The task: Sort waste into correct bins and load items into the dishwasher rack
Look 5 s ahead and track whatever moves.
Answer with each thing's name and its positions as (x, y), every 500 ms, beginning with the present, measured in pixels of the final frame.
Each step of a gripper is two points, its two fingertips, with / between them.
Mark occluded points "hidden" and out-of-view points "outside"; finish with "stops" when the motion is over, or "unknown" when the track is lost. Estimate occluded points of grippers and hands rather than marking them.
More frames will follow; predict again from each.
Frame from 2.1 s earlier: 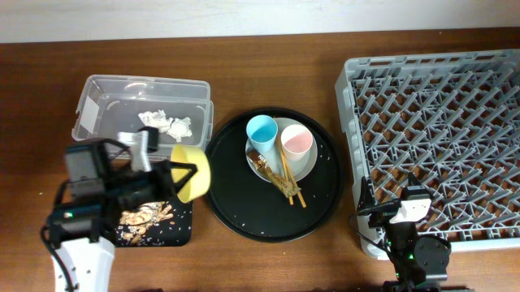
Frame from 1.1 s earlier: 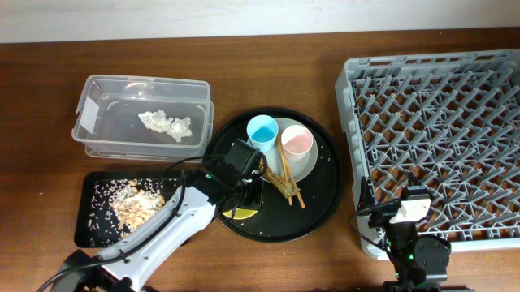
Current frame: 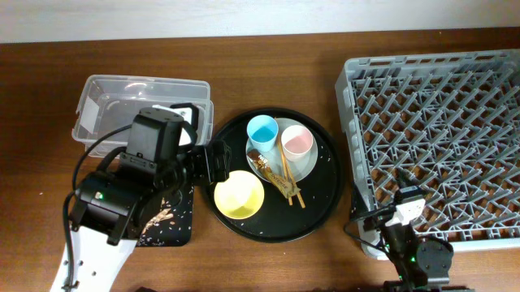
gold and brown wrapper: (273, 174) (273, 174) (273, 174) (273, 174) (273, 174) (273, 174) (270, 174) (270, 174) (273, 174) (274, 172) (301, 159)
robot's left gripper: (183, 156)/(228, 153) (177, 163)/(223, 159) (144, 169)/(185, 153) stops
robot's right gripper: (353, 182)/(393, 171) (364, 185)/(408, 169) (356, 180)/(373, 176) (312, 176)/(325, 170) (268, 176)/(282, 167) (267, 178)/(283, 168) (265, 183)/(278, 174) (266, 185)/(280, 174) (269, 183)/(282, 173) (277, 183)/(283, 178) (276, 179)/(276, 179)

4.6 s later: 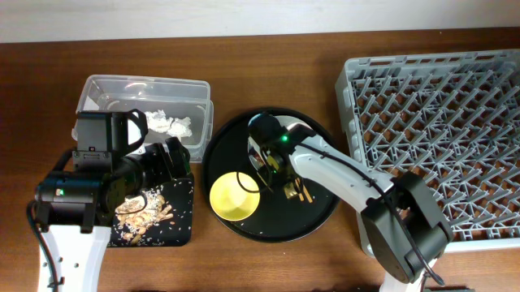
gold and brown wrapper: (274, 171) (308, 156) (342, 142) (356, 131) (287, 135) (255, 154) (243, 167) (242, 167) (244, 165) (245, 163) (214, 143)
robot's left gripper: (145, 171)/(186, 154) (145, 171)/(186, 154) (145, 171)/(186, 154) (145, 171)/(186, 154) (146, 170)/(187, 153) (136, 179)/(178, 159) (196, 152)/(216, 139) (220, 147)/(235, 137) (224, 141)/(238, 132) (232, 139)/(244, 133) (236, 133)/(236, 133)
robot's right gripper: (277, 179)/(280, 176) (277, 178)/(277, 178) (355, 139)/(355, 139) (346, 139)/(346, 139) (278, 139)/(278, 139) (253, 161)/(254, 161) (238, 174)/(238, 174) (256, 156)/(256, 156) (262, 157)/(262, 157) (244, 168)/(244, 168) (230, 175)/(255, 158)

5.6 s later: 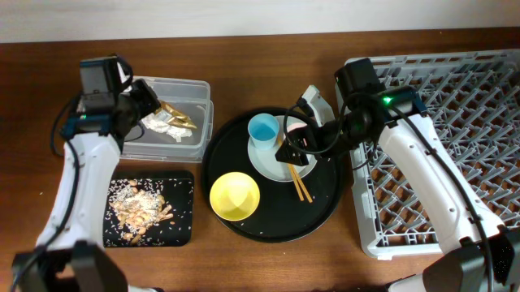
blue cup: (263, 131) (263, 131) (263, 131) (263, 131) (259, 127) (257, 115) (278, 131) (294, 144) (297, 144) (298, 139) (314, 123)
robot's left gripper: (146, 96)/(147, 96) (128, 119)/(156, 93) (214, 116)/(243, 107) (233, 133)/(255, 128) (247, 133)/(247, 133) (234, 105)/(234, 105) (267, 130)/(267, 130) (278, 136)/(278, 136) (287, 139)/(287, 139) (281, 143)/(285, 146) (272, 141)/(279, 144)
robot's right gripper: (278, 158)/(305, 151) (283, 161)/(312, 152) (320, 149)/(358, 148) (342, 158)/(382, 162) (342, 157)/(382, 161) (315, 163)/(344, 155) (307, 173)/(310, 143) (309, 169)/(304, 140) (305, 169)/(300, 146) (301, 159)/(298, 140) (317, 137)/(317, 121)

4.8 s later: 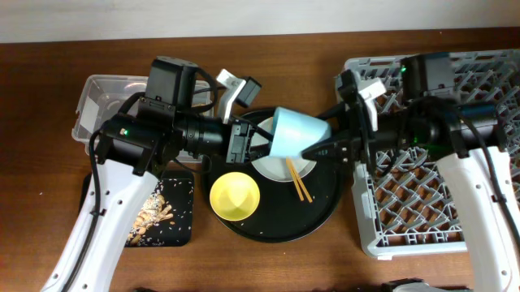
blue cup: (299, 134) (336, 107) (398, 114) (391, 130) (384, 137) (378, 143) stops
pink cup: hidden (299, 140) (299, 140) (299, 140) (299, 140) (299, 140) (299, 140) (299, 140) (299, 140) (299, 142) (305, 132)
robot's left gripper: (277, 144)/(282, 147) (246, 144)/(272, 150) (227, 141)/(264, 149) (226, 141)/(264, 149) (226, 141)/(264, 149) (226, 141)/(264, 149) (231, 120)/(269, 129) (279, 116)/(290, 118) (278, 135)/(292, 135) (284, 138)/(294, 139) (291, 135)/(293, 135)
robot's right gripper: (305, 150)/(304, 131) (339, 120)/(345, 110) (394, 122)/(414, 125) (385, 134)/(403, 138) (376, 137)/(403, 142) (371, 139)/(403, 146) (383, 127)/(424, 135) stops

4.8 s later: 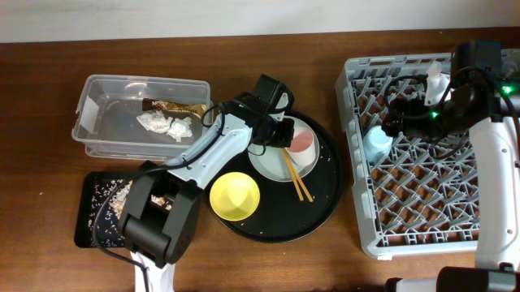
pink cup: (300, 144) (314, 113) (278, 91) (297, 108) (311, 120) (318, 114) (334, 104) (376, 94) (409, 83) (407, 85) (394, 95)
robot's left gripper: (287, 137)/(289, 138) (296, 104)/(296, 104) (255, 83)/(255, 83) (277, 97)/(277, 97) (297, 111)/(297, 111) (297, 113)/(297, 112) (287, 125)/(294, 123) (251, 137)/(282, 135) (250, 137)/(281, 135) stops
robot's right gripper: (384, 127)/(426, 135) (384, 127)/(426, 135) (375, 122)/(414, 131) (333, 135)/(339, 124) (319, 143)/(321, 132) (321, 134)/(323, 122) (338, 122)/(341, 111) (382, 108)/(397, 107) (415, 90)/(434, 94) (403, 98)/(420, 102) (389, 101)/(410, 105)

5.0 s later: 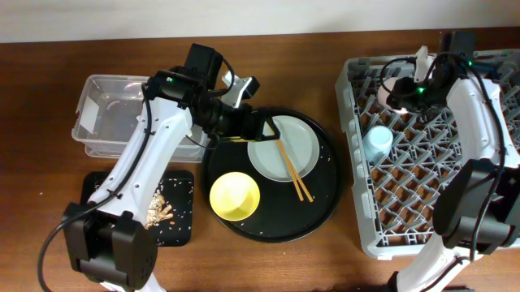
yellow bowl: (235, 196) (235, 196) (235, 196) (235, 196) (235, 196) (235, 196) (235, 196) (235, 196) (236, 195) (234, 194) (284, 162)
robot's left gripper: (247, 137)/(279, 135) (227, 132)/(263, 134) (226, 132)/(263, 134) (218, 132)/(255, 132) (143, 139)/(185, 127) (110, 149)/(149, 129) stops
robot's right gripper: (389, 101)/(410, 105) (391, 91)/(429, 99) (373, 120)/(408, 131) (315, 154)/(350, 149) (243, 204)/(269, 185) (203, 217)/(221, 199) (210, 213)/(221, 202) (211, 215)/(223, 205) (215, 212)/(219, 208) (213, 208)/(213, 208) (282, 147)/(282, 147)

